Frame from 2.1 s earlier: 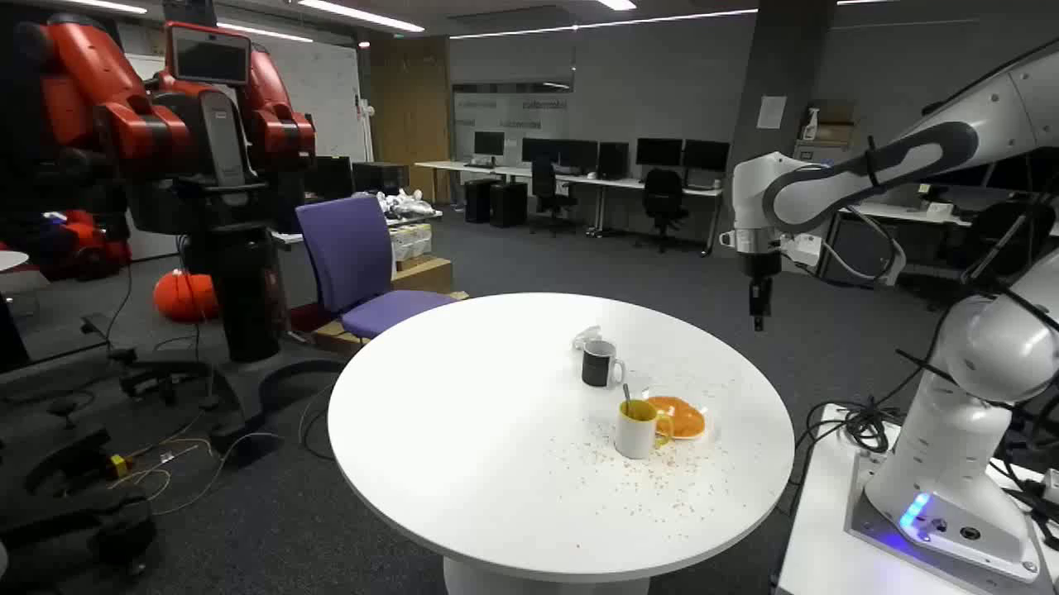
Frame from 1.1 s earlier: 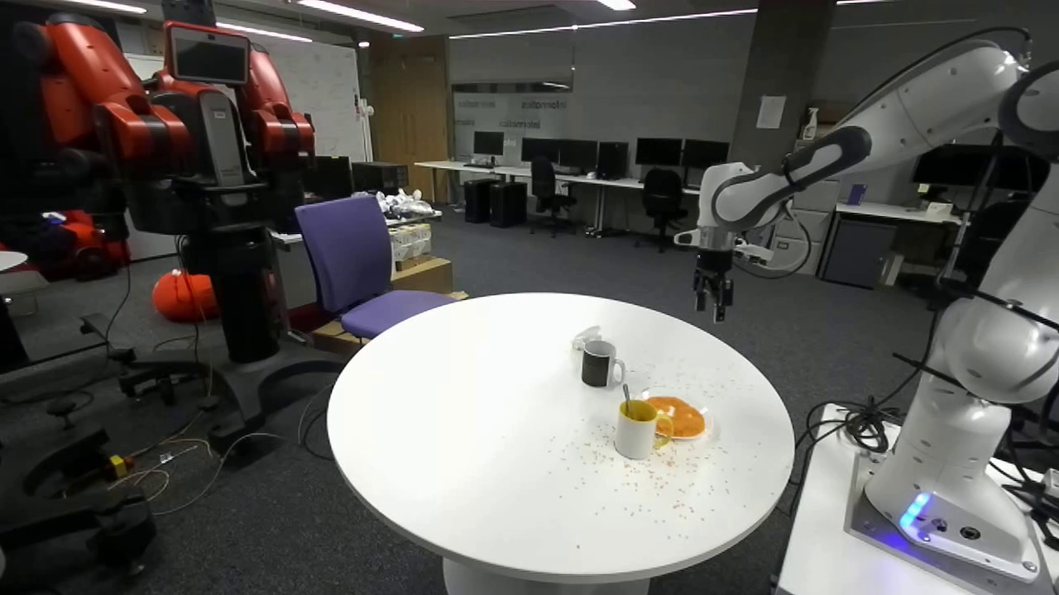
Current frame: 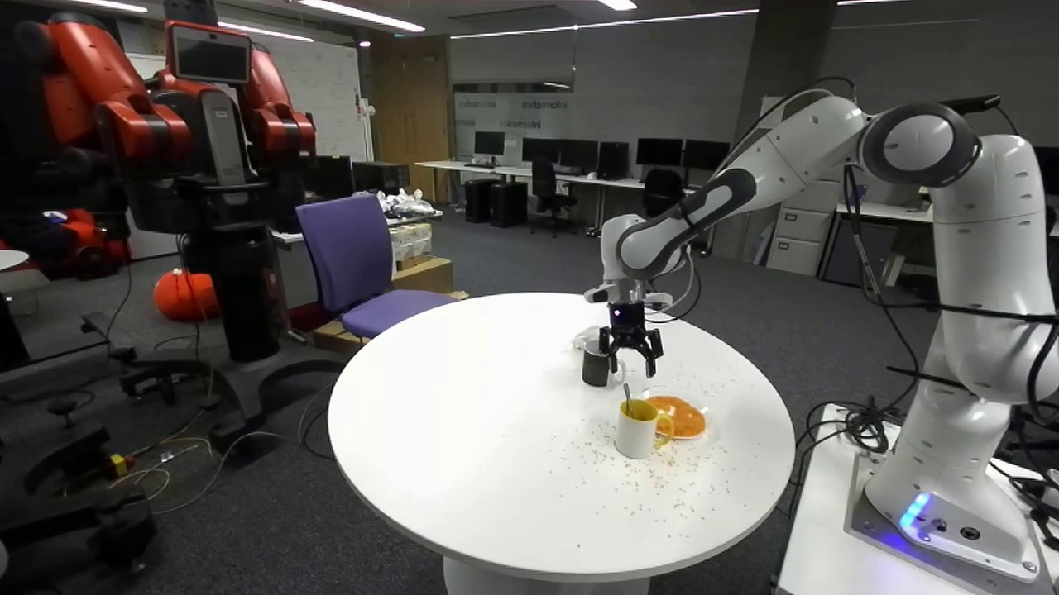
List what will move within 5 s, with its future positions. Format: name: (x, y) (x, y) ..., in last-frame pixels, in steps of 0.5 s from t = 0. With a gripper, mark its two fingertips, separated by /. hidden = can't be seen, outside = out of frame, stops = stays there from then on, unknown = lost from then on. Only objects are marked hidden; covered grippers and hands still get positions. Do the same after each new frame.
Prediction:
gripper: (615, 372)/(649, 377) (615, 370)/(647, 376) (626, 366)/(646, 375) (627, 378)/(639, 392) (615, 380)/(625, 393) (619, 382)/(630, 391) (631, 388)/(643, 394) (626, 387)/(639, 393) (624, 392)/(639, 399) (623, 397)/(633, 401) (617, 396)/(625, 399)

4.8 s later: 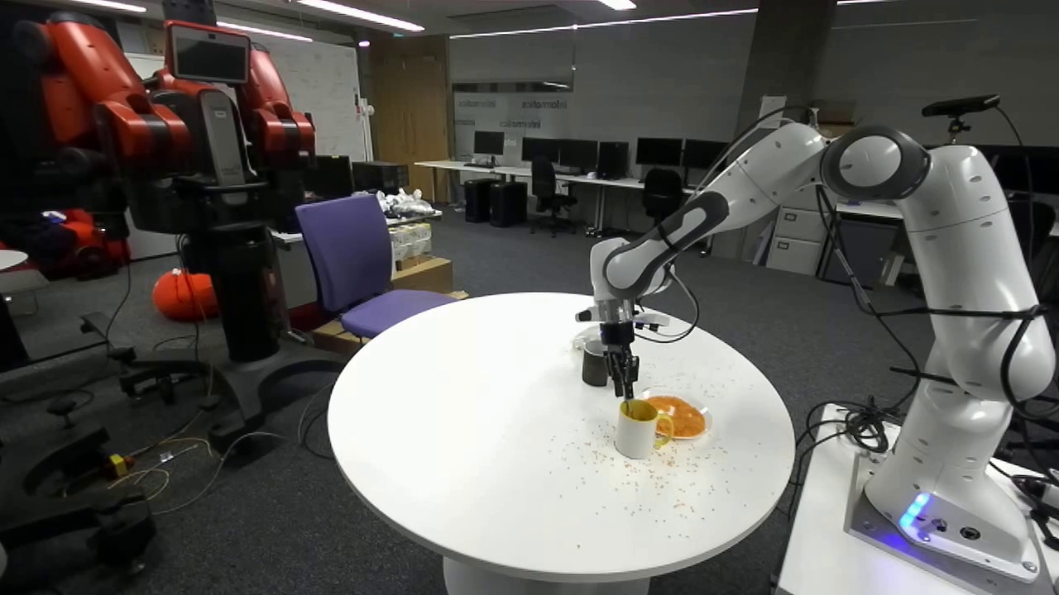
gripper: (620, 396)/(629, 400) (619, 398)/(621, 399) (616, 395)/(626, 399) (614, 392)/(629, 399) (618, 392)/(631, 398) (627, 386)/(639, 394) (639, 386)/(648, 393) (638, 386)/(646, 393) (634, 391)/(639, 396) (628, 390)/(633, 395) (622, 396)/(626, 400)

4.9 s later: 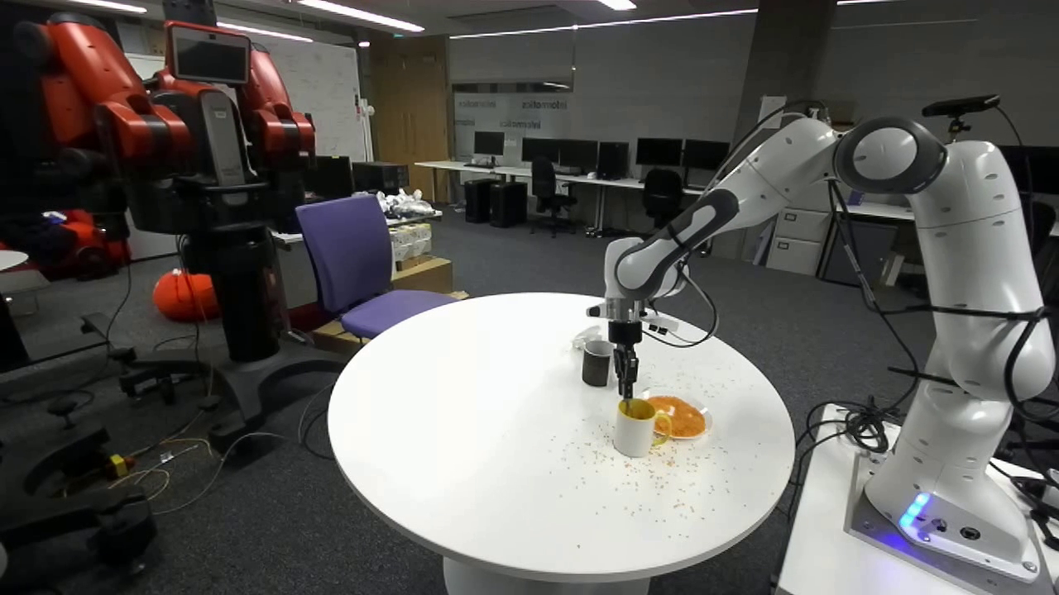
metal spoon: (632, 416) (630, 416) (627, 415) (627, 415) (627, 415) (628, 415) (630, 414) (632, 413) (632, 400) (632, 386) (651, 374)
gripper: (623, 394)/(628, 399) (618, 395)/(622, 399) (617, 394)/(621, 398) (614, 390)/(620, 394) (618, 391)/(623, 394) (621, 393)/(623, 394) (621, 391)/(622, 391) (624, 392)/(624, 392) (622, 386)/(622, 387) (623, 366)/(623, 367) (640, 342)/(641, 342)

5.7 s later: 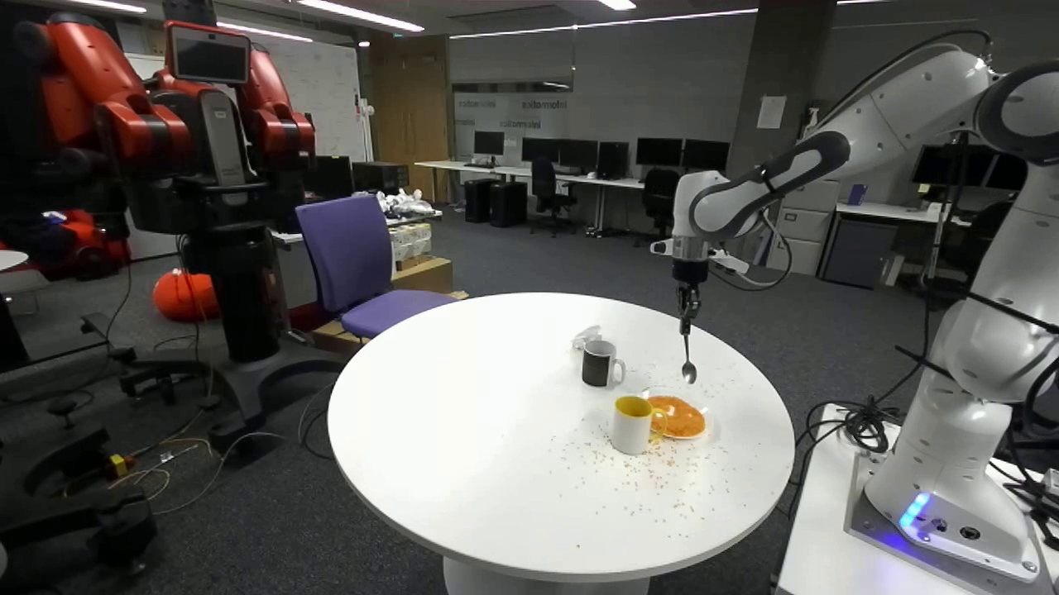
metal spoon: (687, 355) (706, 369) (717, 375) (718, 373) (722, 377) (730, 383) (727, 385) (717, 390) (707, 396) stops
gripper: (684, 333)/(684, 334) (706, 347)/(706, 348) (720, 355)/(720, 355) (725, 353)/(724, 353) (726, 356)/(726, 356) (737, 367)/(736, 366) (737, 369)/(737, 369) (725, 375)/(725, 375) (712, 382)/(712, 381) stops

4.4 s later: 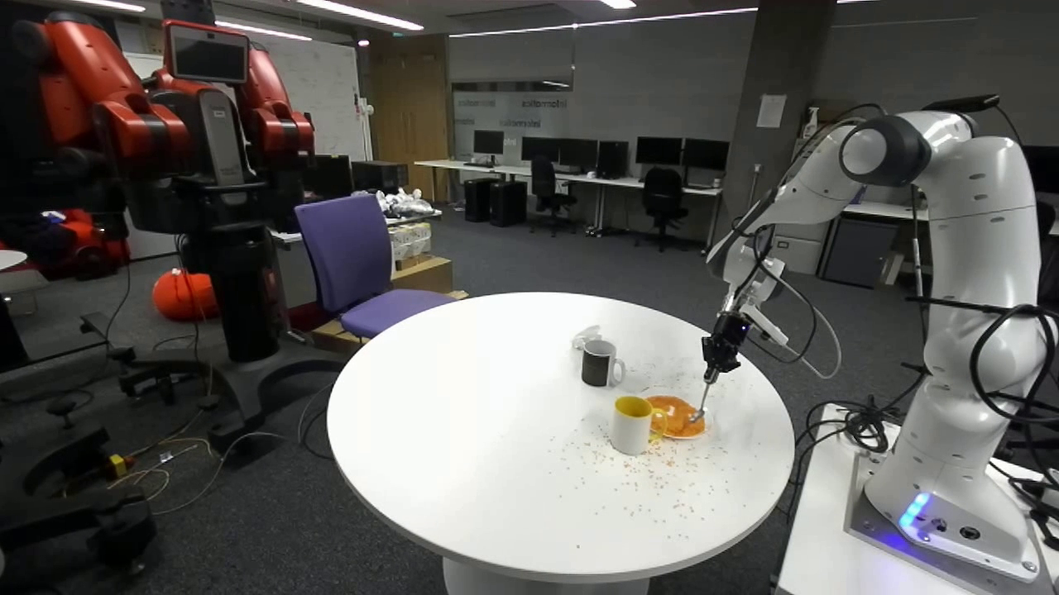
clear bowl of orange lentils: (675, 415) (675, 415) (675, 415) (675, 415) (675, 415) (675, 415) (673, 415) (671, 414) (667, 412) (661, 410) (654, 408)

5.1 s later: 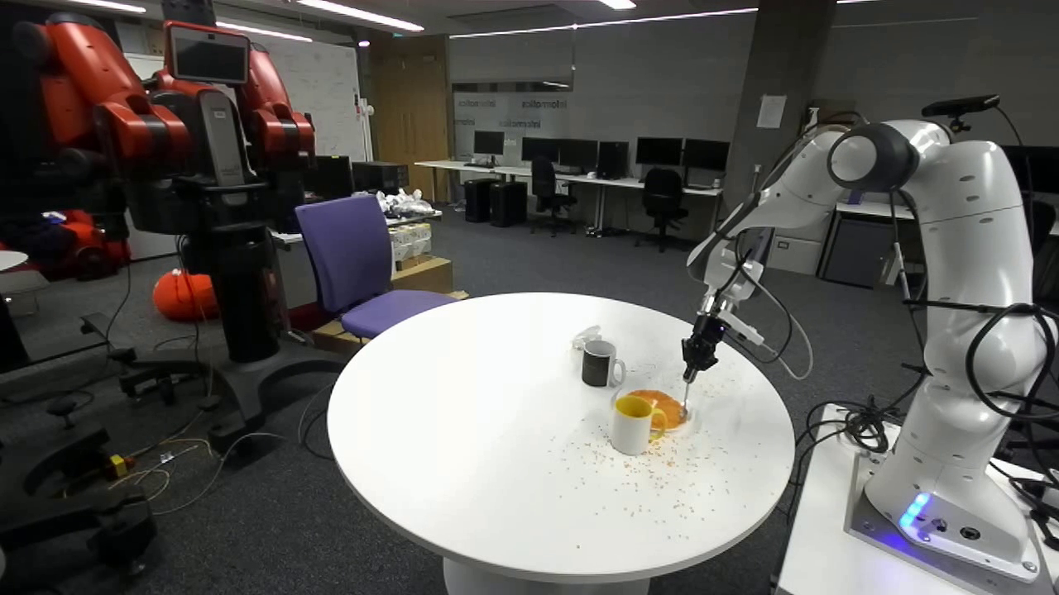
metal spoon: (685, 398) (678, 397) (670, 395) (665, 394) (662, 392) (661, 392) (658, 390) (655, 387) stops
gripper: (688, 383)/(688, 382) (679, 381)/(679, 381) (675, 380)/(675, 380) (671, 379)/(671, 378) (669, 378)/(669, 378) (668, 376)/(668, 376) (666, 373)/(665, 373) stops

